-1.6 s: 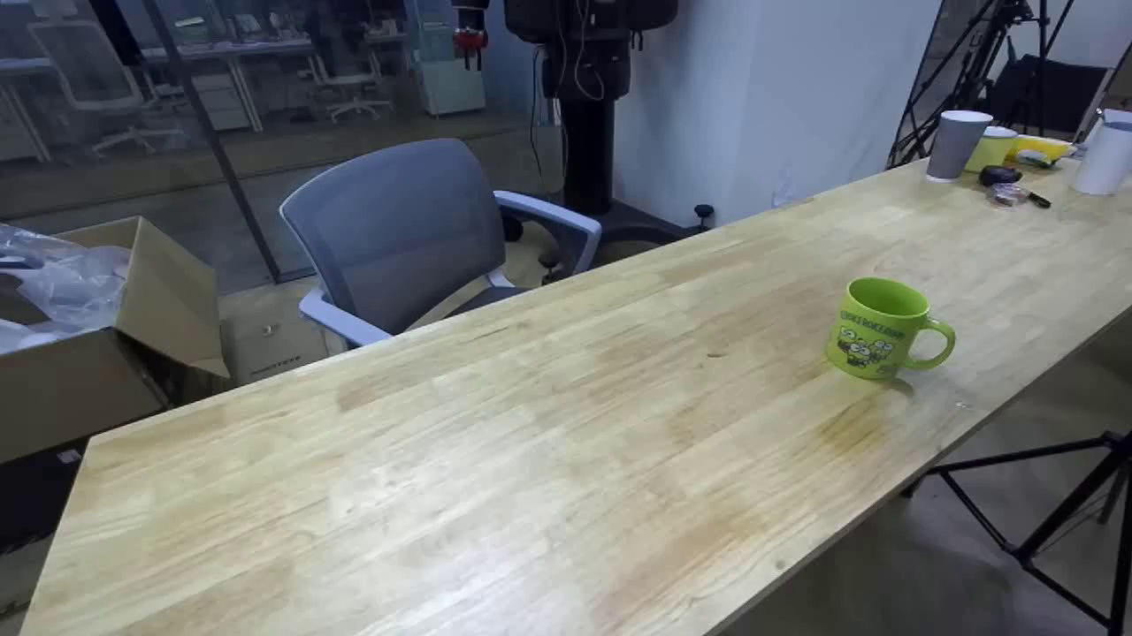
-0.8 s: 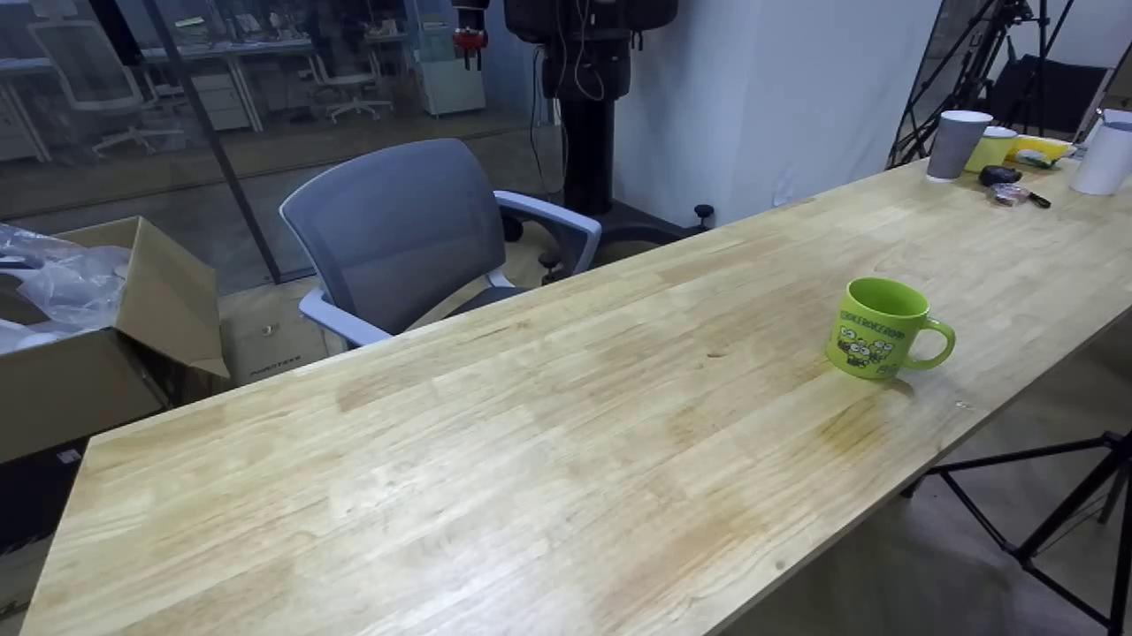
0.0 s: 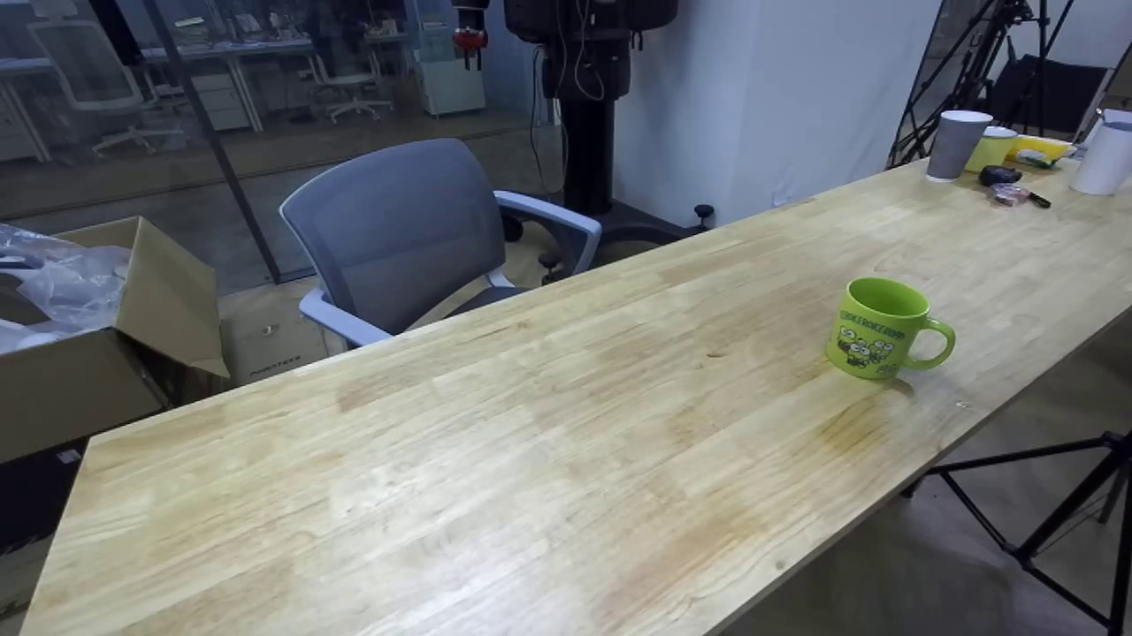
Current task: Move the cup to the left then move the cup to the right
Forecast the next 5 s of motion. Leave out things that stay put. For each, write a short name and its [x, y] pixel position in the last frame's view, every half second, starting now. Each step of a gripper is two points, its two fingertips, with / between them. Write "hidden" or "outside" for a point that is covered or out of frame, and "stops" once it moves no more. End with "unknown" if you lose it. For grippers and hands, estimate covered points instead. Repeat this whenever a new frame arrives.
gripper: outside outside [1100, 4]/[1017, 12] [1019, 119]/[943, 133] [987, 142]/[913, 156] [987, 142]/[914, 156] [985, 182]/[913, 198] [981, 246]/[912, 264] [946, 272]/[879, 289] [907, 287]/[844, 305] [875, 305]/[815, 323]

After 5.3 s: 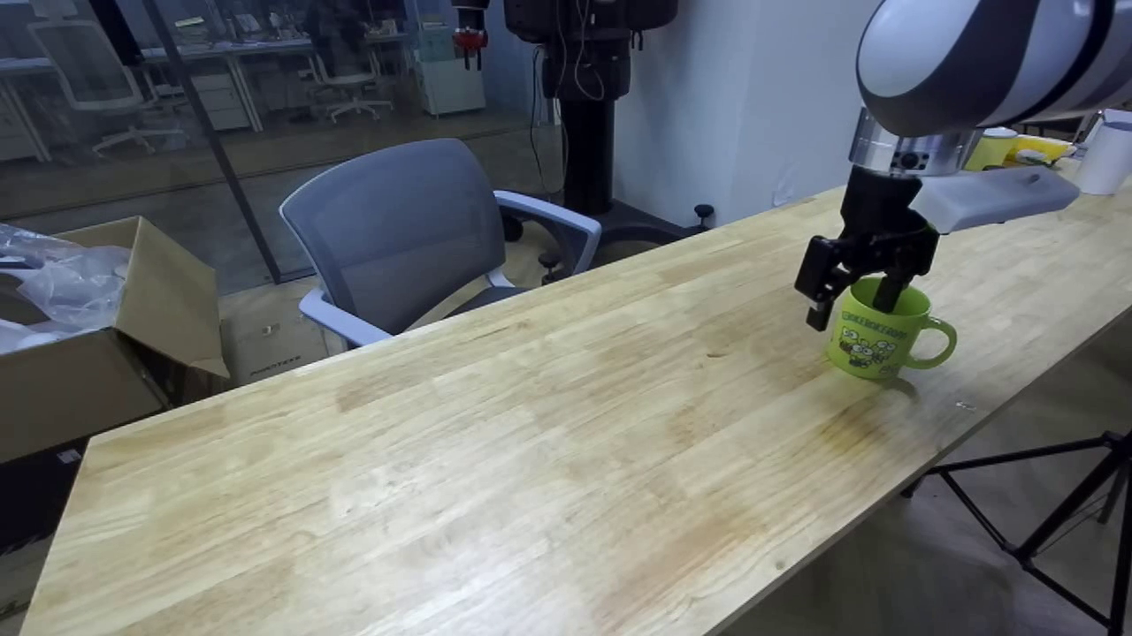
green mug: [888, 329] [888, 329] [910, 341] [934, 354] [920, 321] [889, 285] [846, 289] [816, 319] [809, 330] [807, 337] [807, 339]
gripper: [880, 310]/[820, 326] [905, 315]/[844, 330] [908, 335]/[871, 344] [907, 355]/[900, 357] [893, 325]/[886, 326] [866, 278]/[860, 279] [821, 289]/[815, 290] [788, 317]/[782, 319] [785, 349]/[780, 351] [804, 333]/[778, 344] [819, 285]/[761, 309]

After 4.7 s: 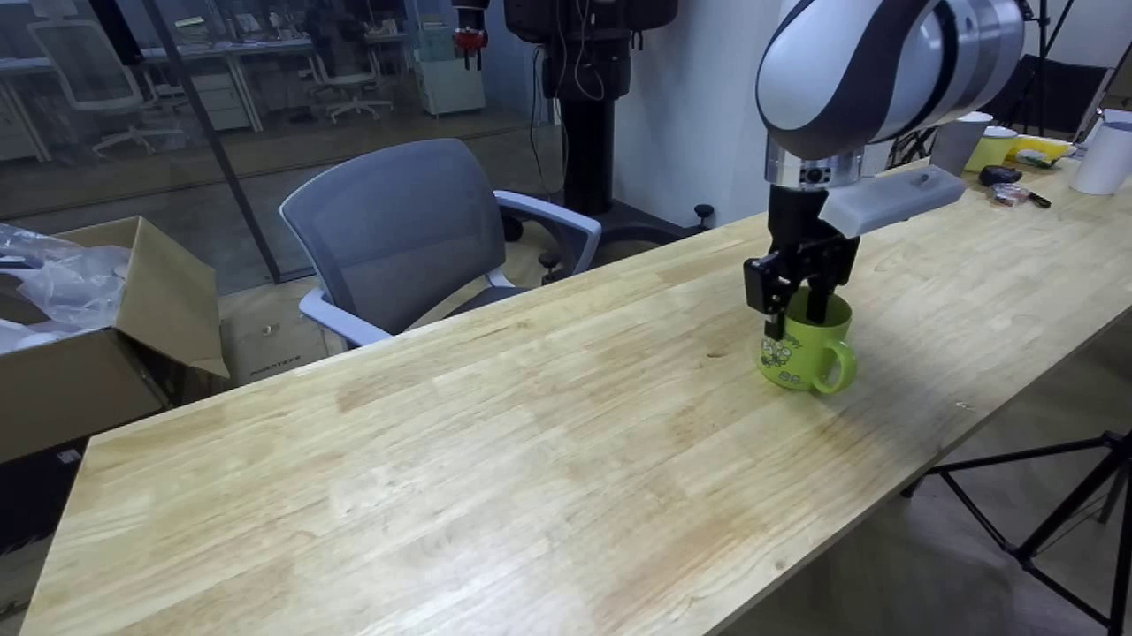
green mug: [807, 339] [807, 339] [807, 339] [807, 339] [807, 339] [807, 339] [807, 339] [815, 336] [828, 331] [830, 317] [799, 314]
gripper: [813, 322]/[776, 337] [812, 268]/[752, 292] [814, 235]/[749, 258] [835, 258]/[764, 282] [853, 282]/[779, 307] [838, 298]/[768, 320] [834, 320]/[767, 340] [820, 342]/[787, 353] [815, 349]/[807, 351] [800, 316]/[794, 318] [777, 316]/[771, 318]

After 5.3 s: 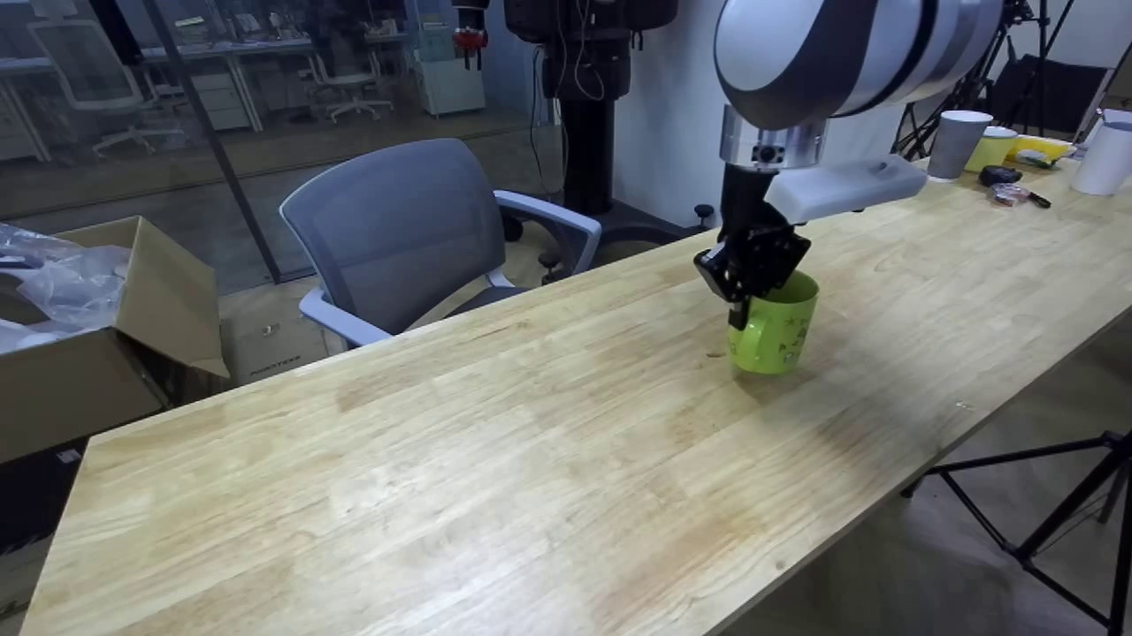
green mug: [773, 322] [727, 341] [716, 356] [714, 371] stops
gripper: [748, 324]/[741, 326] [697, 342]/[691, 345] [683, 375]/[677, 379] [686, 383]/[680, 386] [710, 361]/[680, 378] [714, 306]/[655, 337] [710, 206]/[640, 231] [736, 212]/[658, 238] [762, 266]/[685, 296] [765, 313]/[691, 345] [748, 344]/[677, 375]

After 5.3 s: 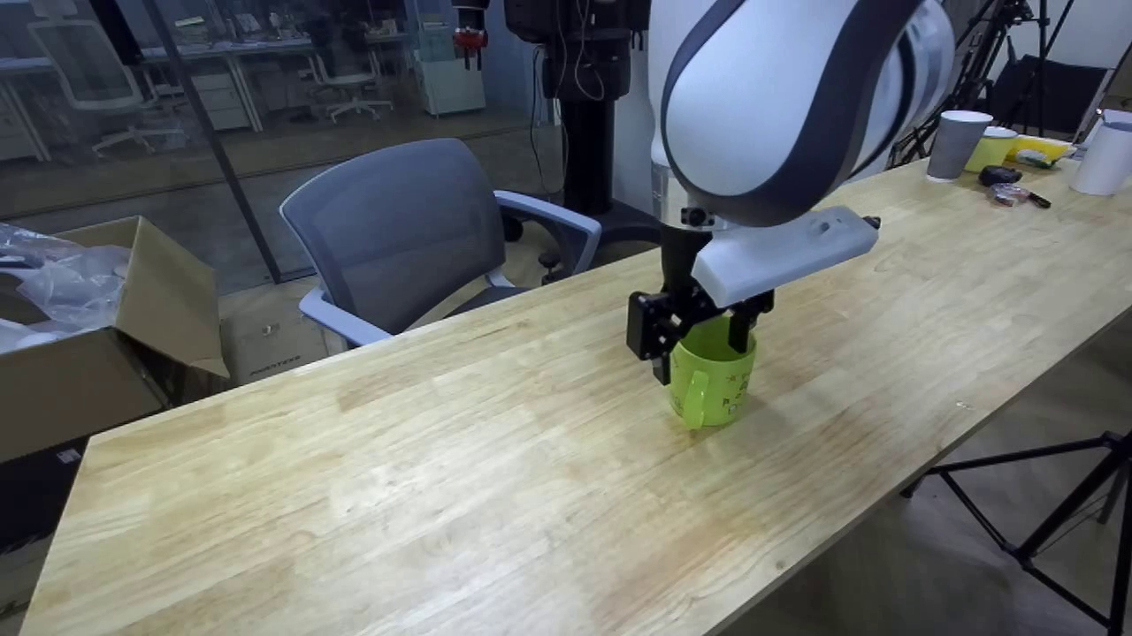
green mug: [713, 371] [713, 371] [723, 378] [757, 378] [751, 327] [802, 306] [854, 299] [882, 308] [891, 318] stops
gripper: [733, 350]/[665, 379] [730, 372]/[676, 399] [724, 398]/[704, 410] [734, 401]/[725, 406] [724, 343]/[715, 348] [773, 324]/[765, 328] [839, 312]/[831, 316] [865, 324]/[856, 327] [873, 334]/[865, 336] [873, 337]/[865, 340] [876, 328]/[852, 336]

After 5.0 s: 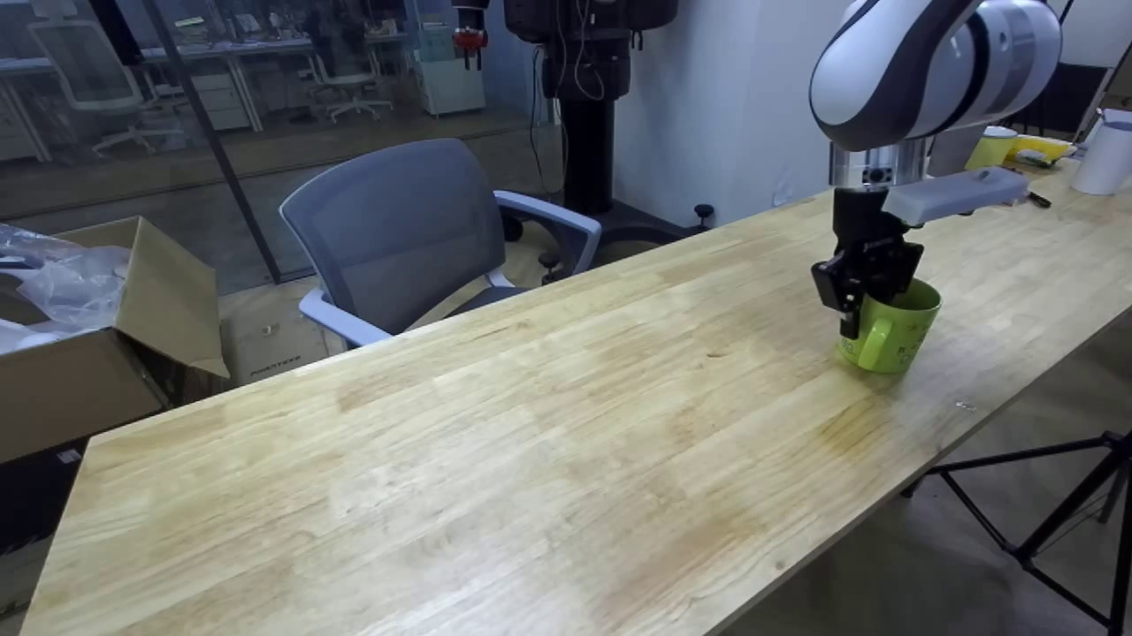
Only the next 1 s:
gripper: [876, 328]/[852, 336] [880, 304]/[828, 321] [862, 221]/[799, 240]

